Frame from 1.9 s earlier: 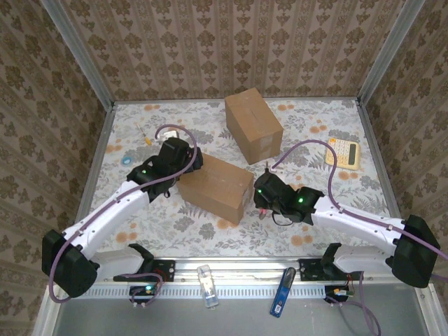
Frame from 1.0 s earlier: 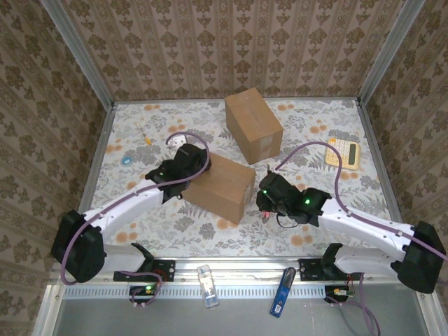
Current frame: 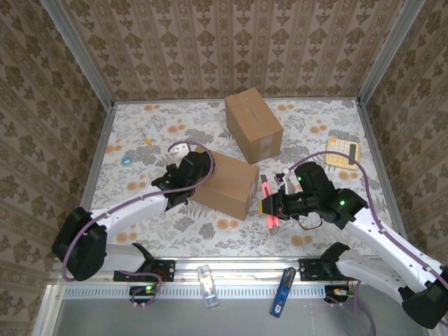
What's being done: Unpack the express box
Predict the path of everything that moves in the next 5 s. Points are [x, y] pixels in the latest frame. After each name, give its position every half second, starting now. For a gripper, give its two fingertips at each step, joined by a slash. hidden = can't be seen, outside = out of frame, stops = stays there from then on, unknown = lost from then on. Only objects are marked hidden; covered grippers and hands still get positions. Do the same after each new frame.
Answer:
pink utility knife: [269, 206] [268, 206] [266, 206] [265, 206] [265, 206] [263, 207] [261, 209] [258, 213] [259, 218] [263, 222] [267, 224]
robot's right gripper: [259, 210]/[261, 211] [258, 207]/[260, 209] [257, 211]/[259, 212] [256, 210]/[258, 211] [255, 209]/[257, 211] [253, 211]/[256, 213] [250, 213]/[252, 215] [247, 219]/[250, 220] [246, 223]/[249, 225] [245, 229]/[248, 230] [260, 224]/[263, 226]

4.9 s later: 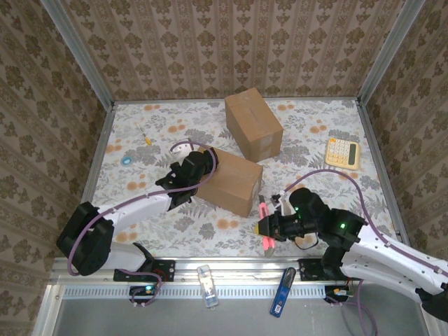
brown cardboard box: [224, 181] [222, 182] [221, 182] [219, 183] stops
pink utility knife: [266, 226] [272, 217] [277, 208] [283, 199] [277, 198] [272, 197] stops
robot's left gripper: [185, 164]/[208, 155] [186, 161]/[209, 154] [184, 156]/[208, 151] [175, 156]/[201, 156] [161, 156]/[189, 157] [179, 207]/[180, 207] [185, 196]/[186, 196] [185, 179]/[185, 179] [173, 180]/[185, 174] [179, 180]/[195, 170] [190, 177]/[204, 166]
robot's right gripper: [255, 231]/[257, 232] [274, 200]/[276, 202] [273, 197]/[276, 200] [274, 200]/[276, 202] [270, 194]/[277, 202] [276, 170]/[293, 180] [244, 154]/[262, 157] [223, 171]/[240, 174] [222, 175]/[239, 178] stops

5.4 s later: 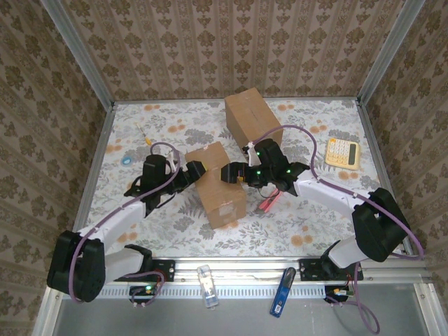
brown cardboard box: [216, 186] [216, 185] [216, 184] [217, 184] [218, 183] [220, 183] [222, 182] [225, 180] [227, 179] stops
robot's right gripper: [221, 176]/[239, 179] [216, 171]/[238, 169] [215, 177]/[238, 170] [215, 177]/[240, 168] [216, 177]/[238, 168] [224, 173]/[242, 165] [225, 172]/[240, 164] [227, 169]/[247, 157] [231, 161]/[246, 153] [242, 144]/[256, 136] [240, 153]/[252, 145]

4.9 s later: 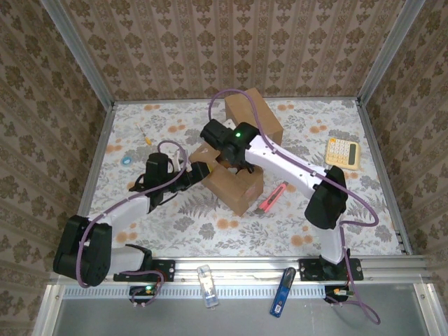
brown cardboard box: [227, 178] [227, 175] [222, 179] [211, 179] [207, 179] [210, 179] [212, 180] stops
brown teddy bear: hidden [230, 171] [223, 172] [214, 173] stops
robot's left gripper: [198, 178]/[210, 170] [194, 169]/[209, 161] [184, 153]/[203, 149] [183, 166]/[208, 167] [180, 171]/[202, 176] [174, 172]/[182, 172] [190, 173]/[193, 172] [171, 177]/[181, 175] [171, 163]/[197, 165] [176, 167]/[199, 172] [182, 176]/[189, 176]
robot's right gripper: [239, 153]/[253, 143] [241, 152]/[244, 150] [238, 159]/[239, 158] [226, 169]/[227, 169] [225, 169]/[226, 169] [230, 169]/[231, 169] [231, 167]/[231, 168] [233, 168]/[234, 168] stops

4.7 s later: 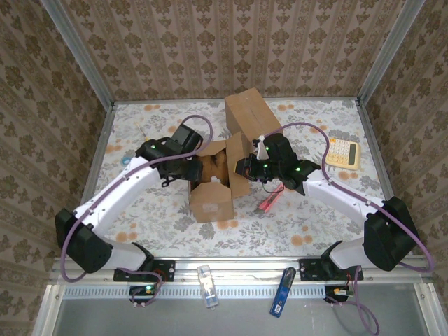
brown cardboard box: [214, 180] [214, 180] [214, 185] [214, 191] [214, 192] [214, 192] [214, 192] [213, 189] [211, 182] [209, 175] [208, 172]
brown teddy bear: [211, 174] [211, 174] [211, 178] [209, 184] [209, 185] [209, 186] [209, 186] [209, 183] [208, 178] [206, 172] [207, 170]
robot's left gripper: [183, 171]/[196, 173] [186, 178]/[188, 178] [169, 170]/[191, 170] [189, 134]/[212, 150] [191, 160]/[207, 179] [189, 157]/[200, 172] [192, 159]/[192, 160] [185, 151]/[186, 151] [180, 149]/[180, 150] stops
robot's right gripper: [234, 169]/[235, 170] [234, 169]/[235, 170] [233, 173]/[234, 173] [233, 177]/[234, 177] [233, 177]/[234, 178] [233, 177]/[234, 177] [232, 178]/[233, 178] [233, 172]/[234, 172] [237, 165]/[253, 158] [229, 169]/[229, 169] [205, 175]/[205, 174]

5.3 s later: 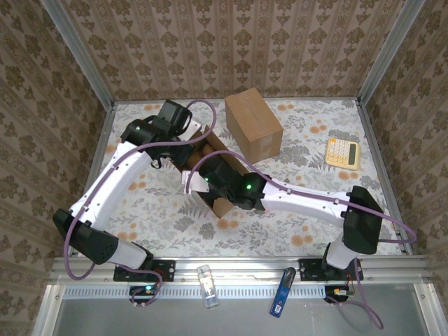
brown cardboard box: [209, 172] [211, 171] [211, 171] [206, 172] [208, 172] [209, 172] [210, 173] [212, 173] [198, 163] [187, 147] [185, 129]
brown teddy bear: [209, 169] [211, 169] [211, 169] [206, 171] [208, 171] [208, 170] [211, 167] [219, 163] [232, 152] [254, 148] [278, 152]
robot's left gripper: [182, 150]/[183, 150] [182, 150]/[183, 150] [183, 150]/[184, 151] [180, 150]/[181, 150] [181, 150]/[182, 151] [181, 152]/[182, 153] [179, 152]/[180, 153] [179, 153]/[179, 153] [165, 154]/[166, 155] [150, 144]/[151, 144] [150, 122]/[151, 122]
robot's right gripper: [202, 175]/[202, 174] [203, 173]/[203, 172] [203, 181]/[219, 168] [199, 181]/[219, 166] [208, 175]/[213, 171] [213, 176]/[215, 175] [212, 171]/[214, 170] [219, 165]/[221, 164] [232, 153]/[234, 152] [264, 149]/[265, 148] [286, 156]/[288, 156]

